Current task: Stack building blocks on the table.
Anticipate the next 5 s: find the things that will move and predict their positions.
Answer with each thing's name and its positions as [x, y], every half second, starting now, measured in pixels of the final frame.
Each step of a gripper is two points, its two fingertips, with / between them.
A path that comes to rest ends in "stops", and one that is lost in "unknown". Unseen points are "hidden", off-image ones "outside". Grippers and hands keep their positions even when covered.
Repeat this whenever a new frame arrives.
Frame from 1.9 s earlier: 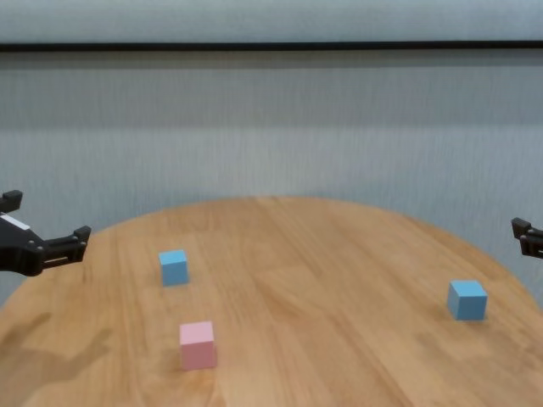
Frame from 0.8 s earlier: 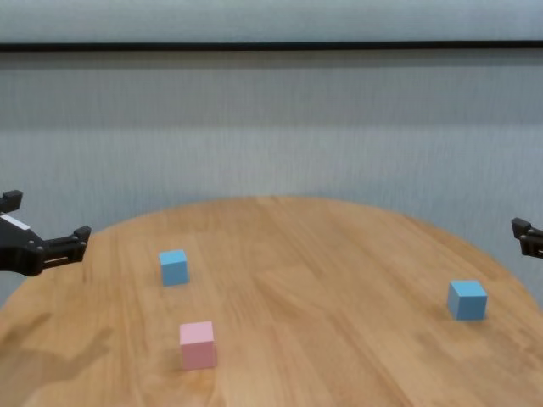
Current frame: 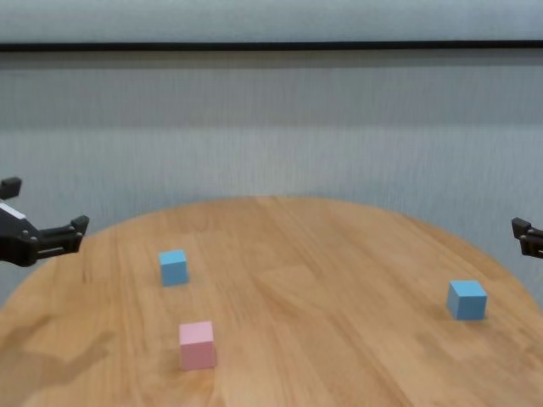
robot's left gripper: [19, 176]/[81, 214] [35, 180]/[90, 224] [97, 211]/[144, 257] [149, 242]/[191, 286] [159, 261]/[200, 301] [172, 274]/[212, 314] [180, 284]/[219, 325] [187, 291]/[225, 334] [193, 298]/[230, 343] [195, 302]/[232, 346] [195, 305]/[232, 348]

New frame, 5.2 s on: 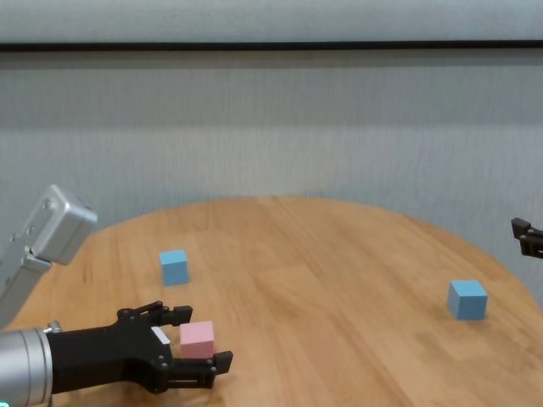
pink cube: [198, 345] [198, 345] [194, 346] [206, 320] [222, 288] [250, 275] [281, 288] [299, 309] [300, 316] [292, 314] [285, 311]
robot's left gripper: [193, 306]/[231, 348] [195, 313]/[228, 350] [202, 321]/[223, 346] [207, 309]/[221, 326] [228, 271]/[243, 288] [259, 257]/[274, 273] [287, 269]/[302, 285] [306, 290]/[321, 307] [306, 295]/[323, 314] [285, 270]/[311, 297] [206, 210]/[244, 247]

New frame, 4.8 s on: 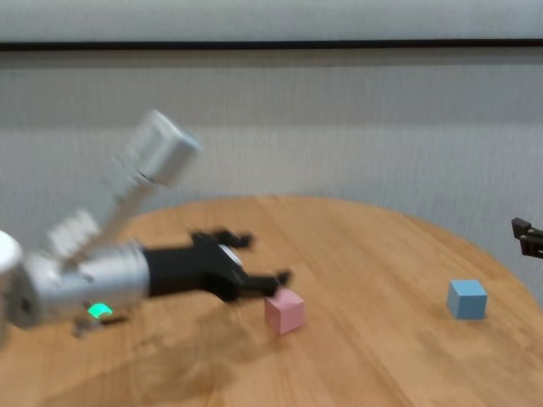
robot's left gripper: [244, 234]/[277, 267] [157, 193]/[198, 233] [128, 203]/[169, 246] stops
robot's right gripper: [512, 223]/outside [512, 223]/outside [510, 221]/outside [503, 216]/outside [478, 234]/[537, 217] [458, 256]/[515, 241] [453, 269]/[509, 255] [439, 281]/[495, 267] [434, 292]/[490, 277] [432, 300]/[487, 285] [424, 297]/[479, 281]

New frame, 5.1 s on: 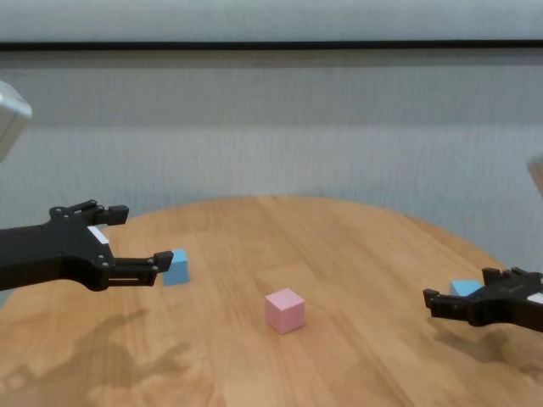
blue cube: [467, 300] [467, 300] [467, 300] [467, 300] [467, 300] [464, 294] [460, 286] [444, 235] [359, 205] [306, 219] [289, 246]
robot's right gripper: [423, 296]/[477, 280] [418, 296]/[472, 279] [420, 301]/[474, 284] [420, 304]/[473, 287] [422, 303]/[469, 288] [431, 300]/[462, 290] [437, 287]/[457, 281] [414, 234]/[434, 228] [339, 200]/[357, 193] [283, 213]/[302, 206] [265, 243]/[284, 234]

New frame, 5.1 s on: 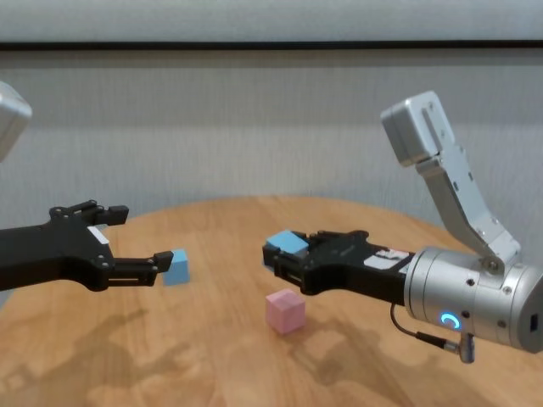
blue cube: [287, 252] [291, 271] [288, 274] [289, 281] [288, 286] [290, 283] [290, 282] [287, 281] [285, 280] [285, 287] [285, 289]
robot's right gripper: [264, 248]/[283, 239] [266, 267]/[285, 257] [264, 271]/[282, 261] [264, 277]/[283, 268] [265, 282]/[284, 273] [266, 280]/[285, 270] [266, 278]/[285, 269] [263, 277]/[282, 268] [261, 278]/[280, 268] [257, 281]/[284, 267] [257, 265]/[300, 244]

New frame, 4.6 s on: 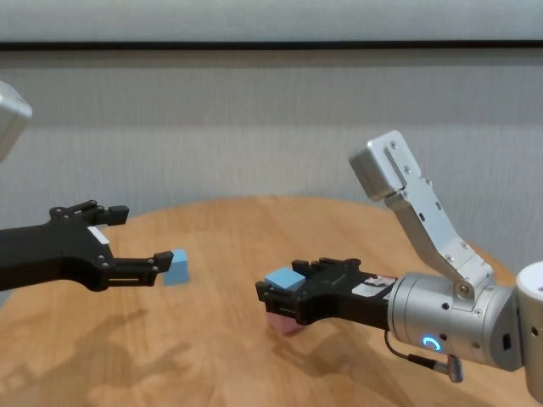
robot's left gripper: [129, 203]/[170, 245] [129, 203]/[170, 245] [129, 203]/[170, 245] [127, 204]/[168, 246] [126, 205]/[166, 245] [139, 199]/[178, 236] [148, 205]/[186, 239] [148, 219]/[185, 252] [152, 225]/[188, 257] stops
robot's right gripper: [256, 281]/[286, 265] [260, 257]/[305, 236] [295, 222]/[346, 202] [319, 223]/[370, 203] [320, 226]/[370, 205] [319, 225]/[370, 204] [319, 224]/[370, 204] [323, 222]/[374, 202] [334, 221]/[385, 201] stops

